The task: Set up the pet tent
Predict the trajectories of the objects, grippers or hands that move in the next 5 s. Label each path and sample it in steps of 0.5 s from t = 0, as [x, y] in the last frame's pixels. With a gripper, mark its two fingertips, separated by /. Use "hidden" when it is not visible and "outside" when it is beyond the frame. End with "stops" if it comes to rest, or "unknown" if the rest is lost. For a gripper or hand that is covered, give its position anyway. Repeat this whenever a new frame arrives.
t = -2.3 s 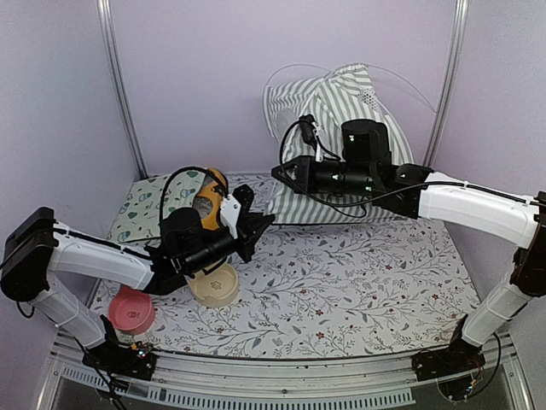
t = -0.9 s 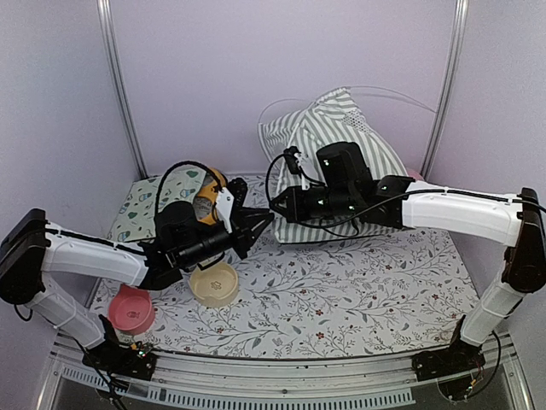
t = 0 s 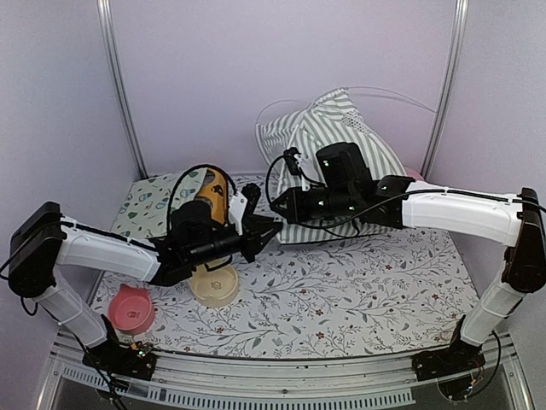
striped pet tent: [334, 172] [334, 167] [328, 166] [323, 172] [320, 175] [321, 173] [315, 176] [303, 189] [296, 216] [284, 226] [277, 231]
robot's left gripper: [277, 221]/[281, 225] [279, 211]/[280, 211] [271, 207]/[272, 208] [252, 200]/[252, 201] [253, 206]/[254, 207] [243, 196]/[243, 197] [230, 193]/[230, 194] [211, 175]/[212, 175] [208, 175]/[208, 176] [208, 164]/[215, 175] [222, 165]/[234, 174]
robot's right gripper: [274, 206]/[274, 206] [272, 201]/[274, 201] [263, 192]/[287, 186] [348, 105]/[376, 101] [330, 122]/[350, 113] [377, 106]/[377, 106] [383, 99]/[396, 103] [387, 69]/[406, 62] [373, 138]/[386, 124] [375, 158]/[393, 147] [381, 149]/[402, 144]

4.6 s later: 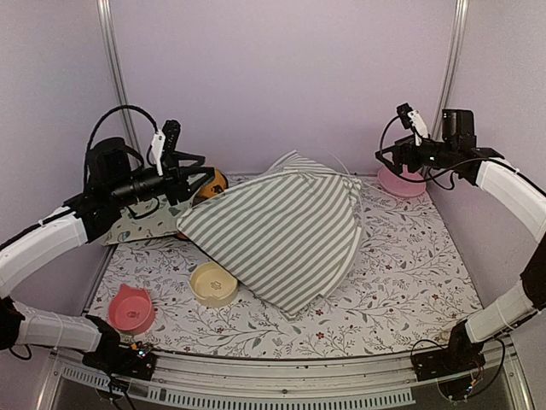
striped pet tent: [277, 231] [276, 231] [276, 231] [276, 231] [273, 229] [278, 204] [286, 171] stops
robot's left gripper: [205, 160]/[213, 171] [230, 167]/[243, 176] [319, 201]/[340, 212] [320, 207]/[342, 218] [317, 215]/[339, 226] [316, 207]/[341, 221] [319, 194]/[332, 202] [280, 179]/[281, 180] [247, 159]/[248, 160] [250, 156]/[251, 156] [245, 153]/[245, 154]
robot's right gripper: [377, 155]/[395, 145] [381, 149]/[402, 145] [383, 157]/[405, 157] [354, 214]/[366, 217] [349, 213]/[349, 213] [345, 184]/[345, 184] [342, 159]/[342, 159] [326, 136]/[336, 146] [350, 97]/[360, 98] [399, 96]/[385, 85] outside

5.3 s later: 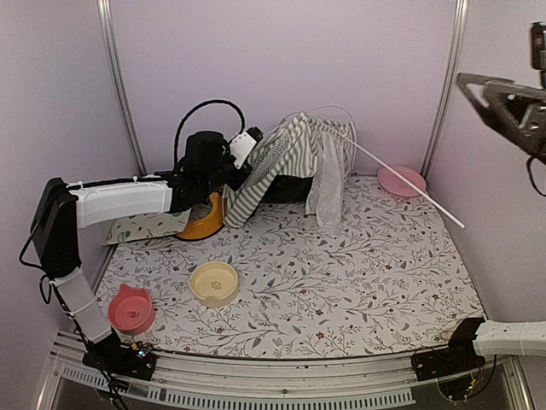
robot's left gripper: [244, 156]/[245, 157] [242, 163]/[242, 164] [241, 163]/[241, 163] [241, 163]/[242, 163] [242, 163]/[242, 164] [242, 164]/[243, 164] [238, 158]/[249, 168] [254, 160]/[273, 174] [284, 160]/[304, 168] [285, 165]/[299, 168] [291, 189]/[293, 190]
robot's right gripper: [475, 85]/[451, 80] [362, 198]/[363, 202] [382, 241]/[375, 246] [388, 229]/[382, 236] [392, 241]/[381, 248] [383, 259]/[380, 261] [360, 259]/[360, 259] [337, 248]/[337, 248] [329, 249]/[329, 249] [328, 247]/[328, 247] [317, 258]/[317, 258]

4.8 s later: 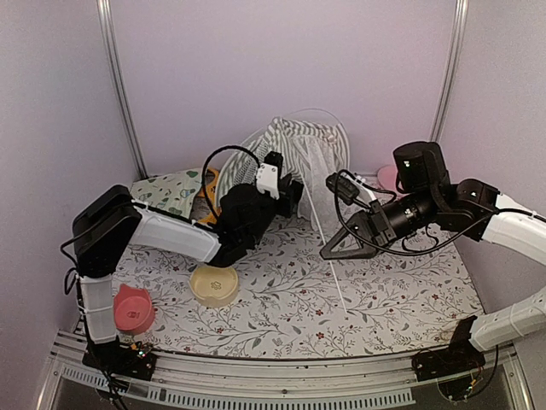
striped pet tent: [284, 175] [281, 176] [280, 166] [278, 167] [274, 173] [267, 176] [263, 177] stops
robot's left gripper: [289, 177]/[291, 177] [303, 229]/[305, 230] [296, 226]/[298, 227] [293, 229]/[294, 230] [289, 239]/[291, 240] [286, 243]/[288, 244] stops
robot's right gripper: [323, 253]/[323, 253] [303, 244]/[303, 244] [297, 195]/[297, 195] [293, 180]/[293, 180] [289, 182]/[289, 182] [289, 187]/[289, 187] [294, 189]/[294, 189] stops

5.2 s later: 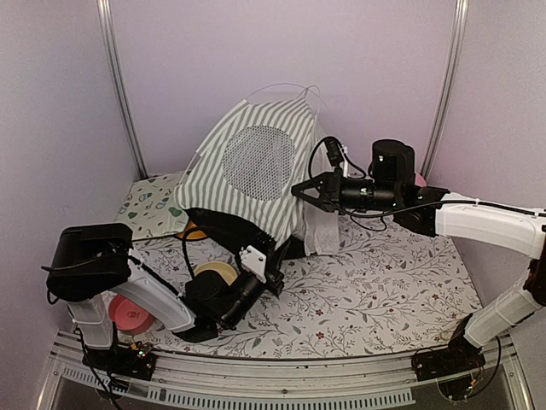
striped pet tent: [260, 177] [260, 178] [259, 178] [260, 178] [261, 179] [268, 171] [290, 164] [340, 188] [346, 191] [344, 190] [333, 185]
robot's left gripper: [288, 243]/[289, 244] [287, 242]/[288, 243] [292, 242]/[293, 243] [295, 244]/[296, 245] [297, 245]/[298, 246] [294, 242]/[295, 243] [293, 206]/[313, 221] [253, 205]/[279, 213] [276, 191]/[298, 199] [292, 190]/[309, 198] [284, 180]/[284, 181]
robot's right gripper: [295, 188]/[295, 188] [295, 188]/[295, 188] [293, 187]/[293, 187] [300, 192]/[300, 192] [300, 195]/[300, 195] [295, 198]/[295, 198] [313, 174]/[313, 174] [288, 204]/[318, 200] [354, 160]/[382, 163] [392, 159]/[419, 167] [383, 179]/[403, 184]

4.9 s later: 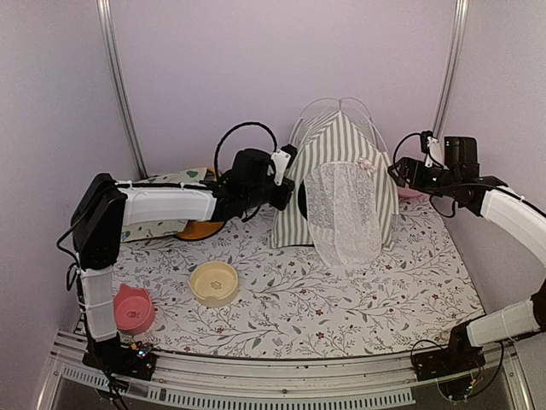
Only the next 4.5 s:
striped pet tent: [335, 185] [328, 185] stops
green patterned cushion mat: [156, 206] [156, 206] [156, 206] [156, 206] [156, 206] [156, 206] [155, 206] [151, 207] [163, 197] [189, 178]
robot's left gripper: [289, 183]/[290, 183] [283, 179]/[283, 179] [283, 175]/[284, 176] [270, 178]/[285, 185] [216, 167]/[243, 168] [174, 191]/[200, 190] [177, 194]/[201, 197] [182, 200]/[186, 201] [181, 179]/[181, 179] [226, 176]/[226, 176]
robot's right gripper: [389, 170]/[413, 177] [386, 193]/[386, 193] [390, 189]/[405, 190] [368, 192]/[392, 190] [361, 189]/[388, 189] [358, 185]/[383, 186] [357, 183]/[382, 185] [358, 183]/[382, 186] [350, 187]/[373, 189] [323, 160]/[343, 163]

